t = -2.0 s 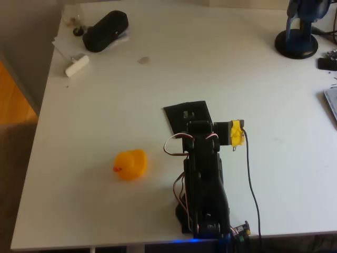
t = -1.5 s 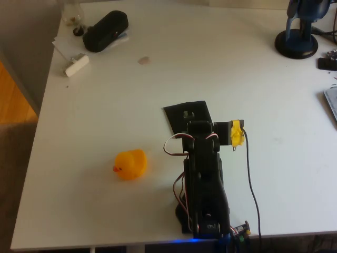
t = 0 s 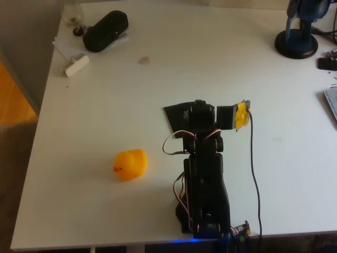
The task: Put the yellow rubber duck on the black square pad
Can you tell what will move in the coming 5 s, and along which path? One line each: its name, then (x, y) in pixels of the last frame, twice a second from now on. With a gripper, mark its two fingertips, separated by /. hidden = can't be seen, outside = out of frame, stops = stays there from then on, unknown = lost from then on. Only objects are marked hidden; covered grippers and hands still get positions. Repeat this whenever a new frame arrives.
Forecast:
gripper: (198, 108)/(198, 106) (198, 81)/(198, 78) (197, 85)/(197, 82) (153, 95)/(152, 92) (141, 135)/(138, 134) (145, 142)/(119, 133) (139, 149)/(106, 141) (140, 156)/(108, 151) (143, 160)/(112, 158) (135, 158)/(104, 154) (138, 162)/(109, 160)

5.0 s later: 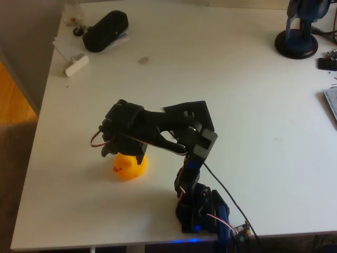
yellow rubber duck: (130, 164) (130, 164) (129, 164) (129, 164) (129, 164) (129, 164) (131, 165) (134, 166) (140, 149) (164, 119) (183, 105)
gripper: (138, 162)/(109, 160) (131, 160)/(102, 157) (136, 164)/(107, 161) (136, 163)/(107, 160) (137, 162)/(108, 159) (141, 158)/(112, 153) (140, 160)/(113, 157) (140, 162)/(127, 160) (129, 152)/(115, 149) (155, 109)/(146, 101) (189, 102)/(183, 92)

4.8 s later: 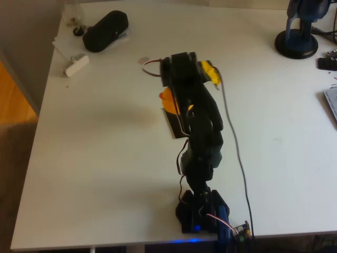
yellow rubber duck: (177, 101) (191, 111) (198, 116) (195, 115) stops
gripper: (179, 100)/(172, 90) (192, 119)/(186, 109) (202, 113)/(197, 103) (196, 116)/(191, 107) (195, 115)/(190, 105) (195, 117)/(186, 100) (196, 115)/(186, 96) (197, 127)/(190, 112) (197, 127)/(196, 126) (196, 131)/(196, 129) (196, 134)/(195, 133)

